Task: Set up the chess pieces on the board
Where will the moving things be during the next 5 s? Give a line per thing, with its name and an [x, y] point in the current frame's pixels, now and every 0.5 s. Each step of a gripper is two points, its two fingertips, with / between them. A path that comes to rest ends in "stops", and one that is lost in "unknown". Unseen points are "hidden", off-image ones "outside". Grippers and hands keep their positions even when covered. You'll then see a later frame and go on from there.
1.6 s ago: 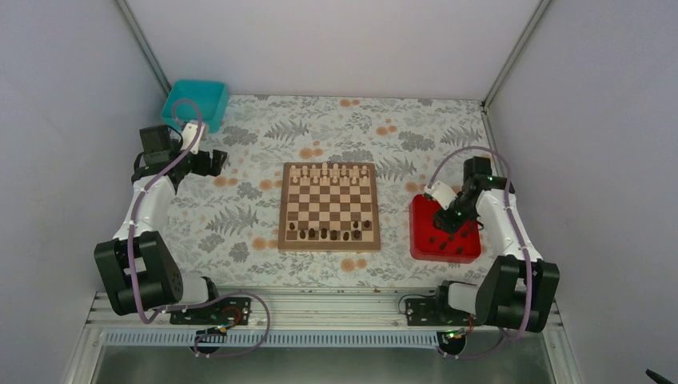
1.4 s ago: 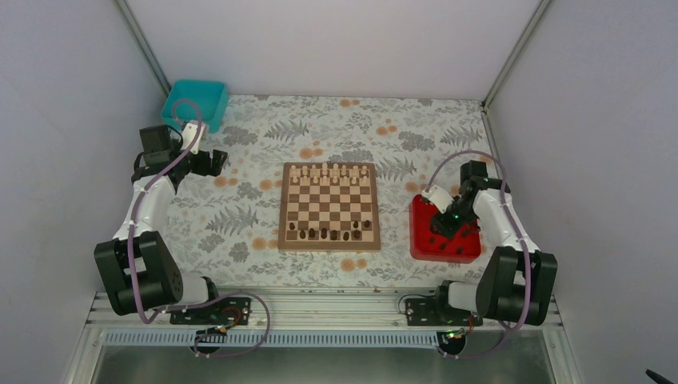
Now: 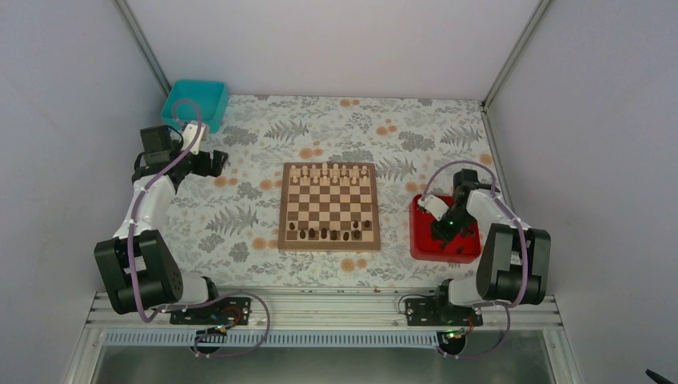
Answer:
dark chess pawn: [432, 240] hidden hidden hidden [303, 223] stops
robot's right gripper: [434, 237]/[436, 235] [417, 197]/[418, 195] [329, 192]/[329, 189] [304, 217]/[304, 214] [303, 223]/[302, 220] [302, 224]/[302, 221] [302, 224]/[302, 221] [302, 226]/[301, 219] [311, 206]/[312, 194] [417, 189]/[427, 177] [441, 216]/[454, 207]

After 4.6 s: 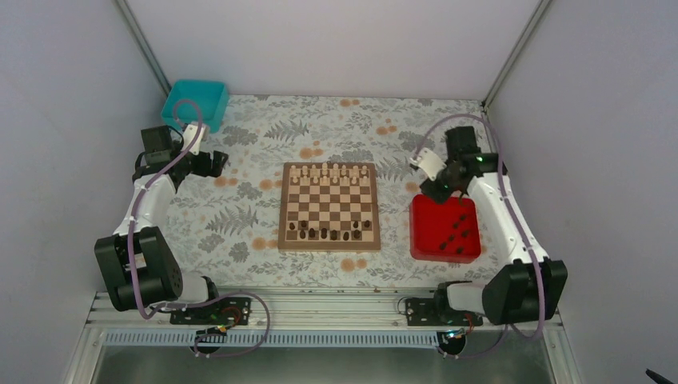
robot's left gripper: [196, 148]/[226, 157] [199, 152]/[227, 160] [196, 161]/[225, 167] [193, 164]/[222, 170] [192, 164]/[222, 171] [192, 164]/[222, 171] [192, 164]/[221, 170] [192, 163]/[221, 170] [190, 159]/[220, 166] stops
robot's right gripper: [424, 193]/[434, 182] [442, 218]/[455, 209] [454, 218]/[469, 210] [453, 224]/[464, 217] [452, 227]/[461, 221] [453, 229]/[462, 224] [455, 228]/[458, 226] [454, 205]/[457, 202] [410, 187]/[411, 184] [358, 211]/[358, 208] [350, 217]/[351, 214]

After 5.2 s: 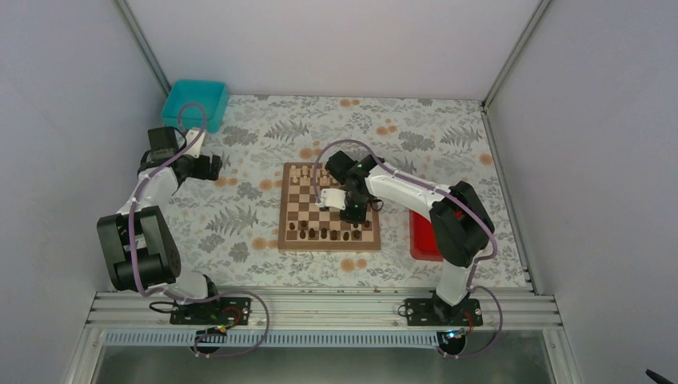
robot's right gripper: [348, 221]/[349, 217] [348, 222]/[348, 219] [346, 223]/[347, 220] [346, 226]/[346, 222] [346, 227]/[347, 219] [351, 210]/[352, 201] [426, 186]/[433, 179] [452, 208]/[461, 204] [447, 241]/[456, 237] [448, 236]/[458, 232] [453, 238]/[461, 235]

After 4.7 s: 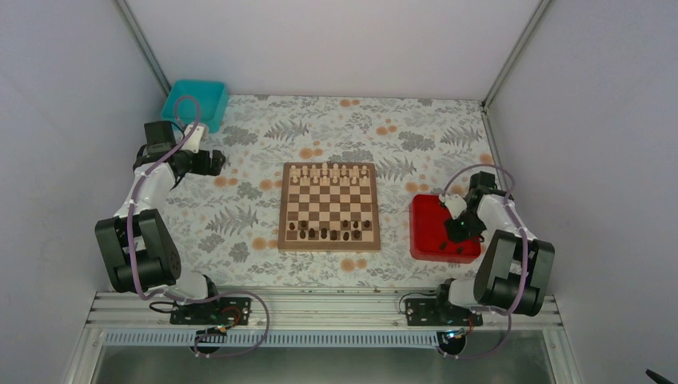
dark chess pawn: [450, 239] [451, 238] hidden hidden hidden hidden hidden [336, 224] stops
robot's right gripper: [451, 238]/[460, 235] [454, 238]/[457, 237] [427, 188]/[429, 186] [364, 187]/[365, 185] [340, 206]/[340, 203] [333, 220]/[334, 217] [335, 224]/[336, 221] [335, 225]/[336, 222] [336, 225]/[336, 222] [336, 227]/[337, 223] [335, 227]/[337, 216]

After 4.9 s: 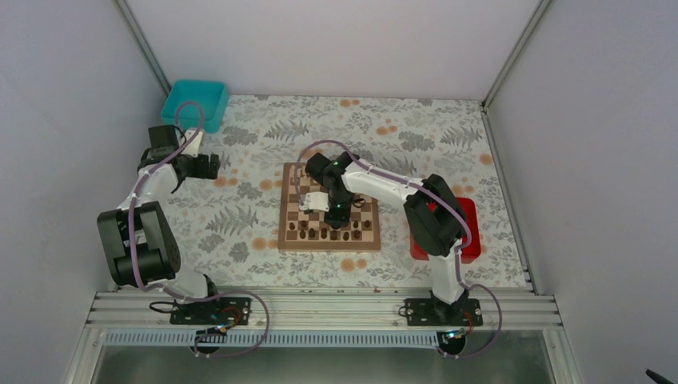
dark chess rook: hidden [443, 246] [443, 246] [443, 246] [444, 246] [444, 216] [395, 203] [375, 210] [371, 223] [368, 233] [368, 233]
robot's right gripper: [335, 228]/[336, 219] [384, 187]/[391, 176] [446, 241]/[458, 234] [442, 245]/[452, 239] [444, 246]/[448, 244] [445, 215]/[448, 213] [396, 192]/[397, 190] [372, 228]/[373, 224] [367, 231]/[368, 228] stops

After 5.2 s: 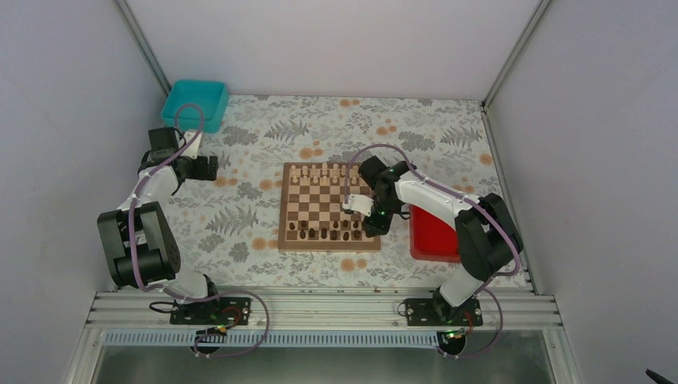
red square tray: [445, 228] [445, 228] [445, 228] [445, 228] [442, 229] [433, 233] [429, 238] [430, 238] [429, 235] [426, 227] [423, 219]
robot's right gripper: [369, 236]/[371, 229] [398, 217]/[404, 208] [466, 229]/[477, 225] [493, 225]/[494, 225] [477, 217]/[477, 217] [448, 201]/[449, 201] [444, 189]/[448, 186] [446, 207]/[452, 204] [443, 205]/[449, 201] [444, 200]/[446, 199] [431, 185]/[433, 183]

